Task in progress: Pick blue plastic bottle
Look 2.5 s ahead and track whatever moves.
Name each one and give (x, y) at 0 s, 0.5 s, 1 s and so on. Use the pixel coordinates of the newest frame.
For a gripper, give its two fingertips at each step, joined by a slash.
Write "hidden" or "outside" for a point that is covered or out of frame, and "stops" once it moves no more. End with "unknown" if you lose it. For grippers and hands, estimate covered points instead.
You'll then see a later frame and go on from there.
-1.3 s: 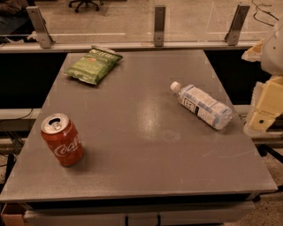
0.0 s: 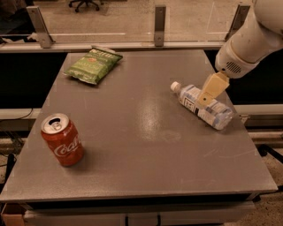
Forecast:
clear plastic bottle with blue label: (203, 106) (203, 106) (203, 106) (204, 101) (198, 91) (192, 82)
robot gripper: (200, 106)/(219, 71) (194, 106)/(215, 73) (187, 109)/(210, 80) (188, 107)/(201, 86) (184, 97)/(195, 79) (180, 89)/(191, 70)

